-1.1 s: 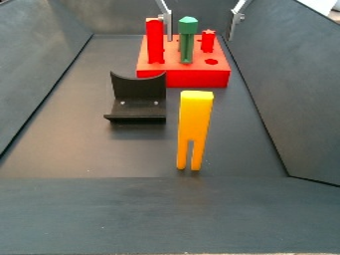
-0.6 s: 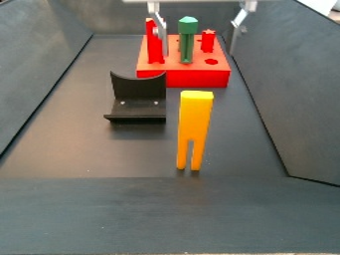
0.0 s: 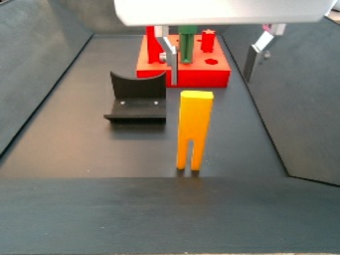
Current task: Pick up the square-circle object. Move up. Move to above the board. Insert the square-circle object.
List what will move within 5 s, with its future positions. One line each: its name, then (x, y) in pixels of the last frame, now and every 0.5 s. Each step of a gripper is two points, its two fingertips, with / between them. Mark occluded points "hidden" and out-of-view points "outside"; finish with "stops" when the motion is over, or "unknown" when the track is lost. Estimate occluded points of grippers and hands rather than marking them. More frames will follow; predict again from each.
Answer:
yellow two-pronged square-circle peg: (193, 127) (193, 127) (193, 127) (193, 127) (192, 125) (190, 121) (188, 117) (191, 86) (183, 52) (183, 37) (184, 23)
gripper: (179, 80)/(243, 79) (165, 90)/(231, 91) (161, 101)/(225, 103) (165, 115)/(225, 117) (181, 116)/(209, 117) (181, 110)/(208, 111) (175, 105)/(202, 107) (177, 74)/(208, 76) (163, 30)/(202, 30) outside outside

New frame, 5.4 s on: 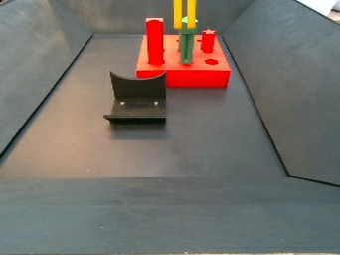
yellow two-pronged square-circle peg: (184, 12) (185, 7) hidden (201, 4) (206, 10) (206, 12) (204, 14) (205, 15) (205, 19) (205, 23) (206, 23)
gripper: outside outside outside outside outside outside outside outside (198, 3)/(212, 2) (199, 11)/(212, 10) (199, 12)/(212, 11)

